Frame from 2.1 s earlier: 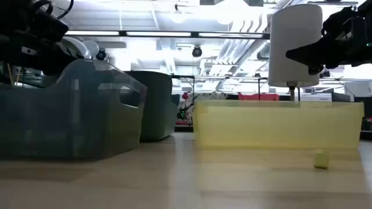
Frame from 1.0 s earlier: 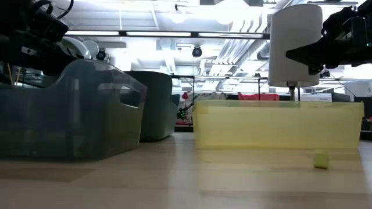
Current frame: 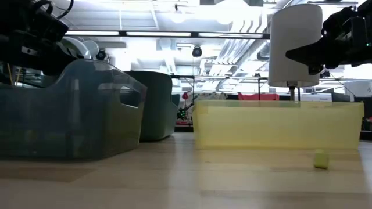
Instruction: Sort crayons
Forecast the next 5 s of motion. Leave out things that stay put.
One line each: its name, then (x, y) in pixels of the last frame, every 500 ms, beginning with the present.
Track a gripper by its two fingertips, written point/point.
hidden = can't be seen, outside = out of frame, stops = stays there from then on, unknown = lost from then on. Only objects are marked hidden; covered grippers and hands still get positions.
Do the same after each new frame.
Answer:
robot's right gripper: (286, 56)/(286, 56) (286, 56)/(286, 56) (286, 56)/(286, 56) (286, 56)/(286, 56) (286, 56)/(286, 56) (286, 54)/(286, 54) (279, 32)/(279, 33) (299, 91)/(305, 93) (339, 122)/(346, 121) (335, 132)/(341, 130) (335, 138)/(341, 136)

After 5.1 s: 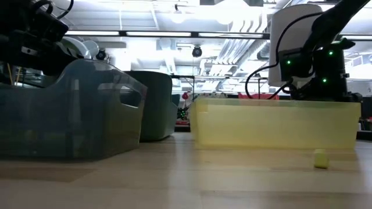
robot's right gripper: (336, 139)/(341, 136) (337, 140)/(343, 138) (340, 137)/(346, 134) (342, 140)/(348, 137) (342, 139)/(345, 138) (340, 139)/(341, 138) (342, 135)/(342, 135) (309, 107)/(309, 107) (314, 110)/(314, 110) (313, 116)/(314, 116) (316, 115)/(323, 115)

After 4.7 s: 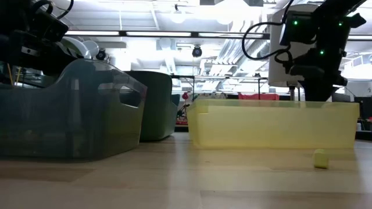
robot's right gripper: (308, 113)/(312, 113) (324, 116)/(333, 116) (343, 116)/(353, 116) outside outside outside outside outside outside outside (174, 19)/(174, 19)

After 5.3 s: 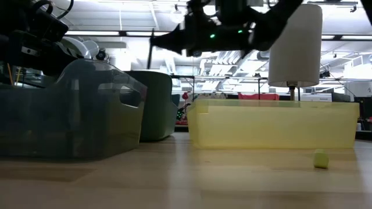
robot's left gripper: (95, 69)/(95, 69) (95, 70)/(95, 69) (95, 70)/(95, 69) (95, 70)/(95, 70) (96, 65)/(96, 65) (100, 38)/(100, 38) outside outside outside outside outside
robot's right gripper: (148, 44)/(149, 44) (140, 49)/(142, 50) (215, 61)/(215, 63) (261, 82)/(263, 83) (252, 76)/(255, 77) (261, 81)/(263, 82) (258, 79)/(262, 81) (262, 75)/(266, 77) stops

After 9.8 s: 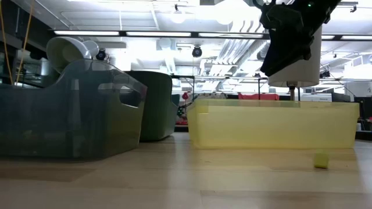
dark crayon: hidden (79, 15) (103, 3) (116, 24) (132, 52) hidden hidden hidden hidden hidden hidden
robot's left gripper: outside (72, 15)/(72, 15) (106, 12)/(106, 12) (118, 29)/(118, 29) (134, 60)/(134, 60) (141, 96)/(141, 96) (139, 98)/(139, 99) (136, 53)/(135, 51) (103, 3)/outside (105, 13)/(101, 8) (107, 13)/(104, 8)
robot's right gripper: (262, 73)/(266, 76) (249, 71)/(252, 73) (179, 30)/(181, 34) (171, 42)/(174, 46) (170, 40)/(173, 45) (172, 48)/(175, 53) (172, 50)/(175, 55) (176, 42)/(178, 47) (186, 19)/(189, 24) (198, 25)/(201, 30) (294, 89)/(301, 86)

